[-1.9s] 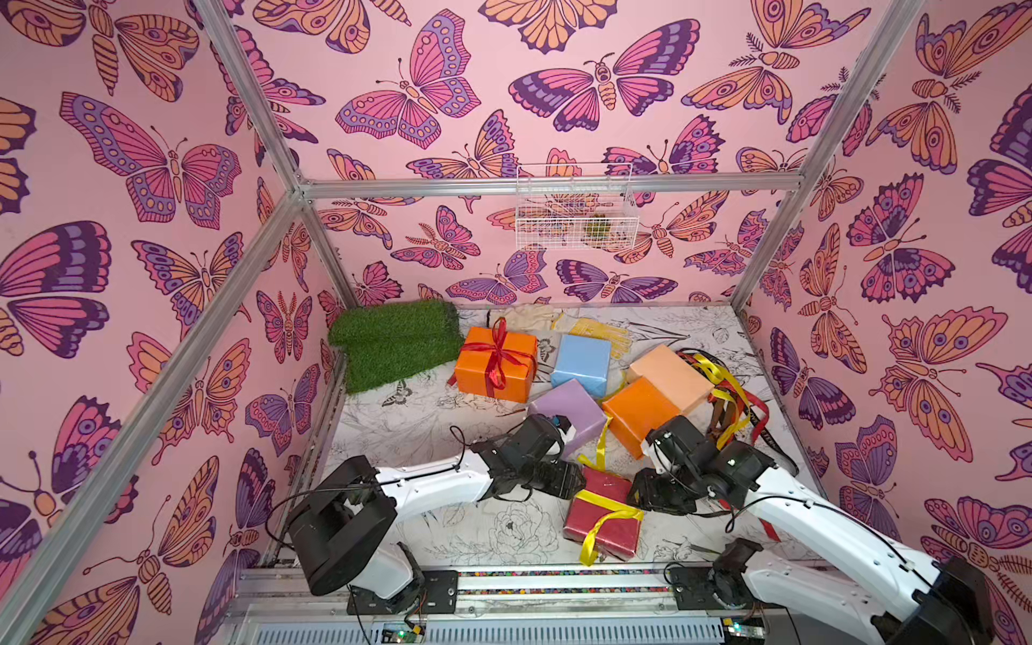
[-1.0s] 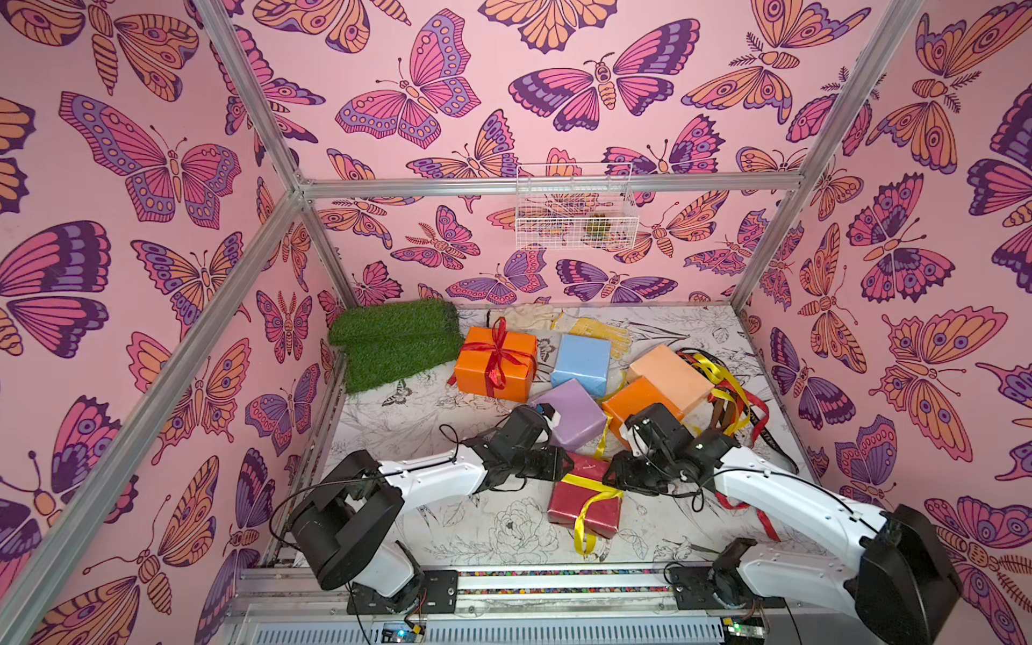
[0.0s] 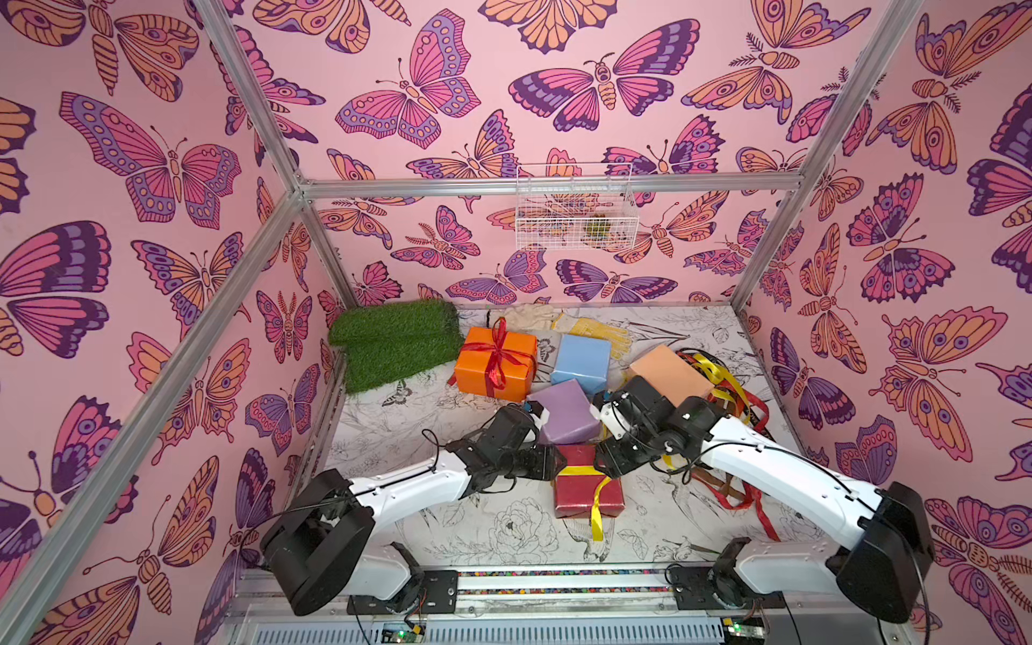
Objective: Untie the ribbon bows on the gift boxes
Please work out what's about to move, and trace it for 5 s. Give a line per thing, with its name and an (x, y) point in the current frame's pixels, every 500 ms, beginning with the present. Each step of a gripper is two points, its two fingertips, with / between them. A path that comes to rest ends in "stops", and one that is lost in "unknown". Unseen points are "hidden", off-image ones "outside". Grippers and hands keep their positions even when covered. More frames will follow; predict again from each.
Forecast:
yellow ribbon: (593, 482) (595, 484) (595, 486) (595, 486) (595, 487) (596, 488) (596, 490) (611, 494) (612, 471) (602, 437) (605, 402)
robot's right gripper: (594, 466)/(614, 456) (584, 471)/(604, 455) (581, 476)/(599, 461) (582, 480)/(594, 469) (587, 479)/(594, 473) (591, 477)/(593, 475) (592, 477)/(592, 477) (588, 471)/(588, 471) (586, 427)/(586, 427) (582, 373)/(582, 373) (587, 348)/(587, 348)

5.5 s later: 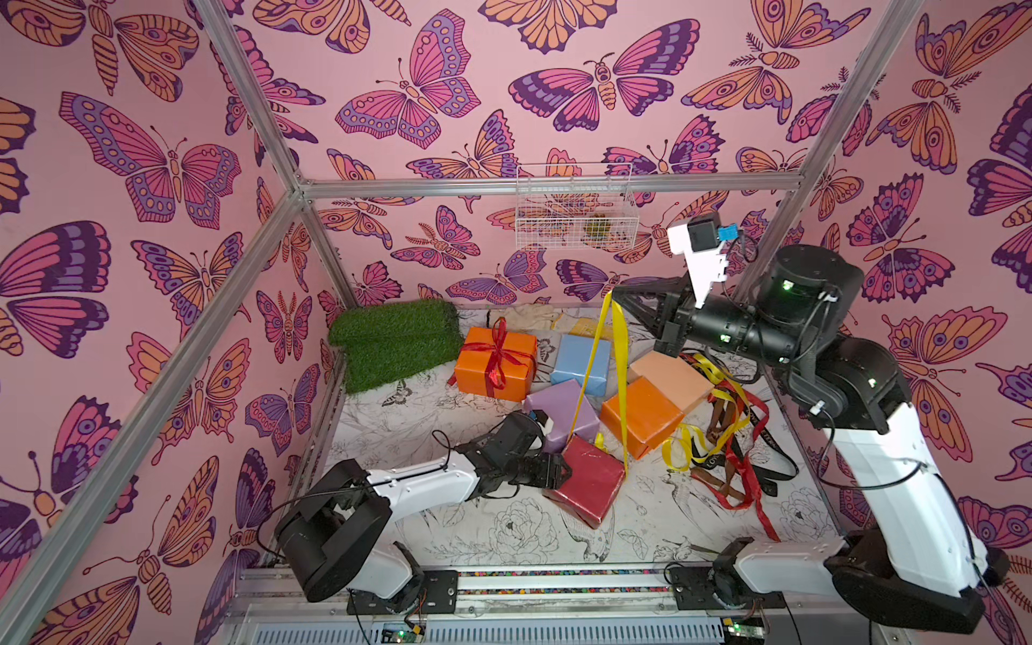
yellow ribbon: (613, 364) (648, 332) (684, 302) (759, 305) (812, 319) (792, 360) (730, 409) (721, 417) (712, 424) stops
robot's right gripper: (614, 291)/(614, 291) (687, 221)/(687, 221) (754, 178)/(755, 178) (908, 174)/(908, 173) (924, 159)/(924, 159) (990, 156)/(990, 156) (879, 281)/(880, 281) (878, 329)/(878, 329) (793, 344)/(793, 345) (742, 327)/(742, 327) (686, 324)/(709, 331)

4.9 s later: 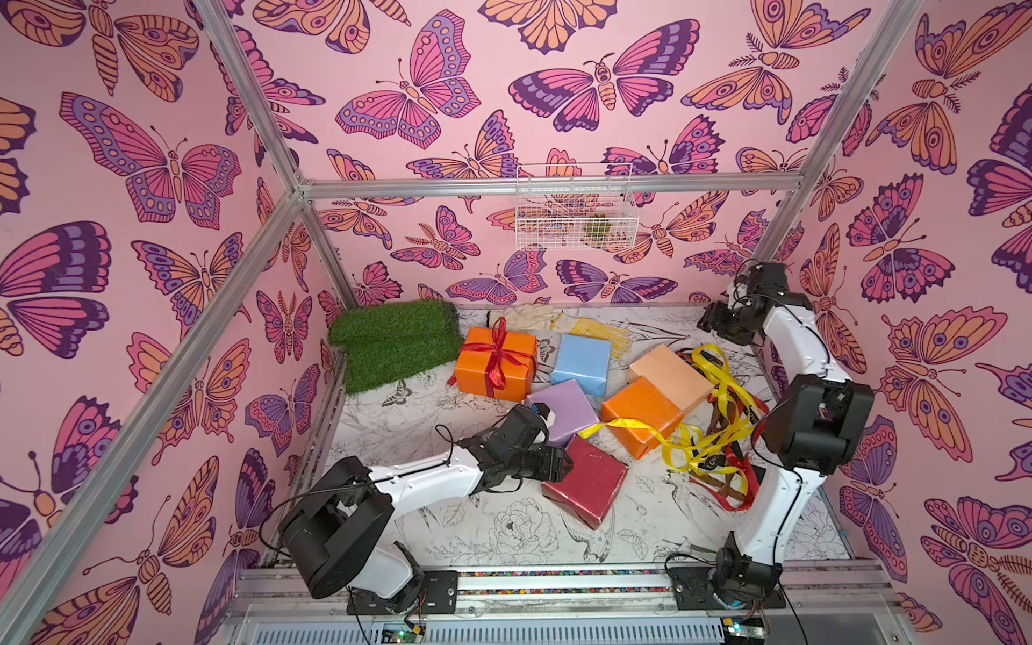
robot's right gripper: (697, 324)/(719, 332) (643, 362)/(662, 357) (605, 428)/(619, 411) (602, 426)/(612, 410) (601, 429)/(608, 415) (601, 428)/(607, 417) (599, 433)/(605, 421) (604, 432)/(605, 431) (632, 403)/(632, 403) (741, 372)/(741, 372) (740, 443)/(757, 453)

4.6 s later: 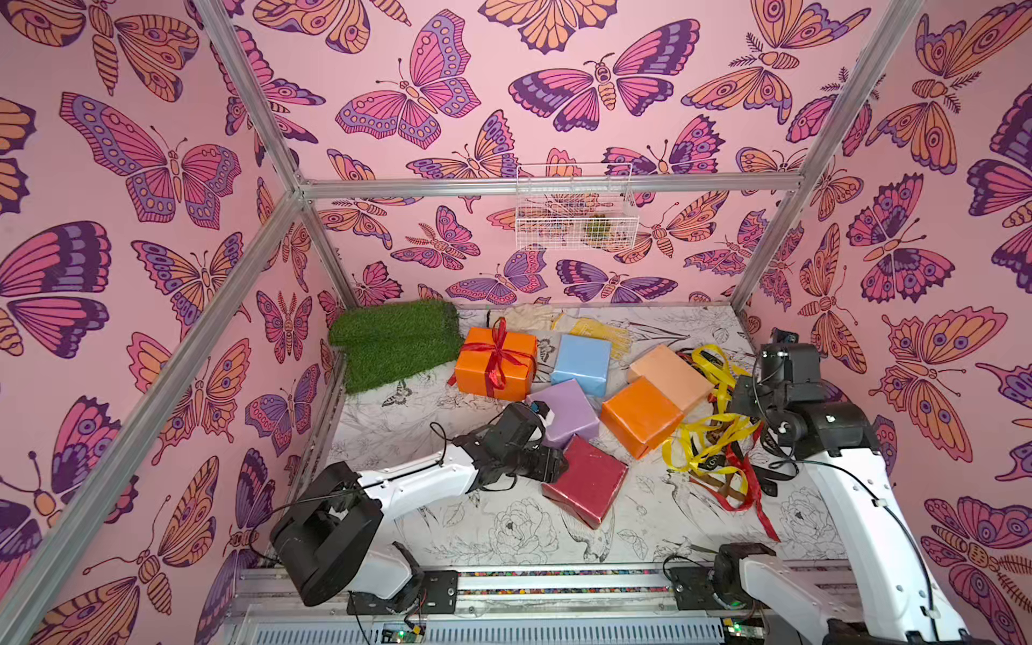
large orange gift box: (497, 364) (497, 364) (497, 364) (497, 364) (495, 364) (488, 375) (476, 414) (485, 438) (496, 453) (502, 461) (506, 462)
red ribbon: (497, 356) (497, 356) (497, 356) (497, 356) (495, 356) (488, 367) (474, 405) (485, 431) (498, 447) (506, 456) (510, 462)
robot's left gripper: (544, 460)/(568, 465) (545, 458)/(569, 464) (528, 437)/(551, 438) (465, 353)/(491, 344) (460, 352)/(484, 344) (457, 366)/(478, 358) (434, 413)/(456, 402) (449, 448)/(473, 438) (452, 457)/(478, 448) (464, 452)/(491, 446) (461, 462)/(489, 457)
robot's right gripper: (754, 392)/(754, 392) (731, 431)/(770, 453) (634, 444)/(660, 445) (546, 357)/(560, 358) (520, 355)/(535, 358) (508, 359)/(522, 361) (488, 399)/(503, 397) (510, 451)/(527, 446) (534, 448)/(551, 433) (523, 477)/(531, 462) (526, 475)/(535, 460)

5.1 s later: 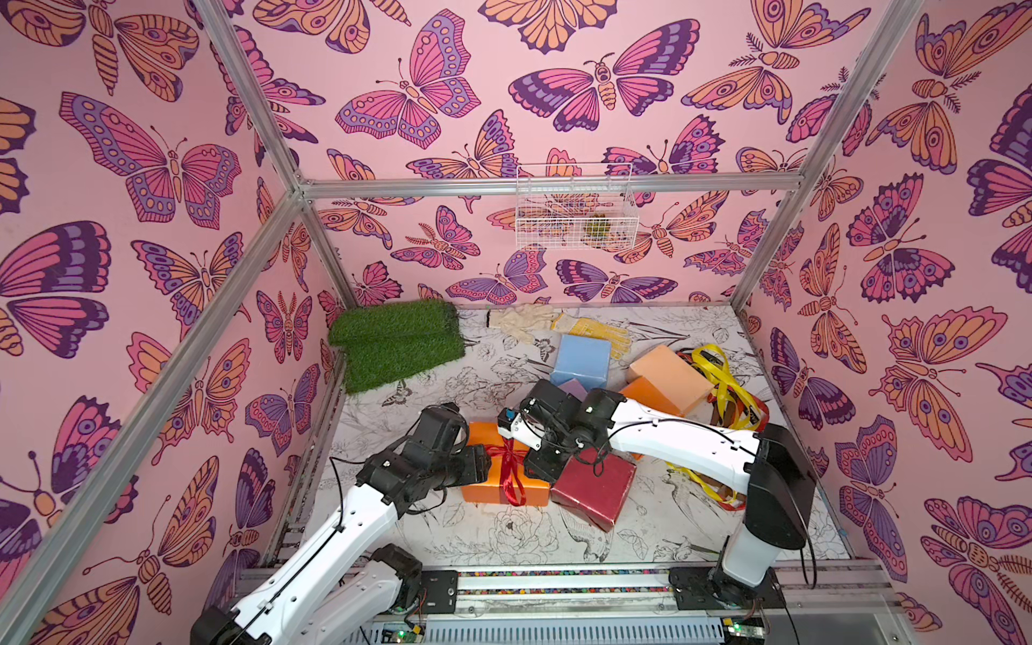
red ribbon: (511, 463) (513, 464) (514, 459) (526, 449) (533, 438) (551, 435) (568, 437) stops
robot's right gripper: (526, 475)/(534, 461) (529, 472)/(530, 471) (520, 445)/(520, 445) (529, 419)/(529, 419) (545, 379)/(545, 379) (597, 303)/(597, 303) (649, 306)/(649, 306) (642, 356)/(666, 352) (550, 409)/(567, 407) (513, 429)/(526, 429) (508, 431)/(522, 432)

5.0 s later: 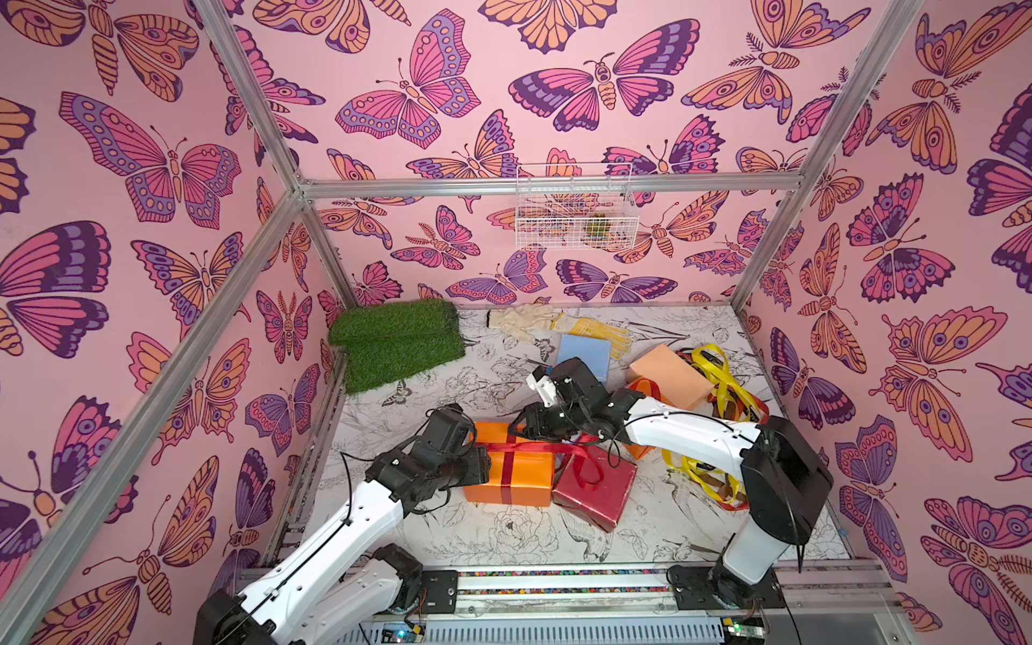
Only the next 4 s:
red ribbon: (569, 445) (568, 445) (566, 445) (565, 445) (564, 445) (563, 444) (554, 443) (541, 439) (519, 420)
robot's right gripper: (508, 431)/(522, 432) (500, 431)/(513, 435) (494, 431)/(504, 434) (492, 433)/(496, 435) (492, 436)/(492, 436) (486, 424)/(486, 424) (488, 407)/(488, 407) (491, 378)/(492, 378) (504, 315)/(504, 315)

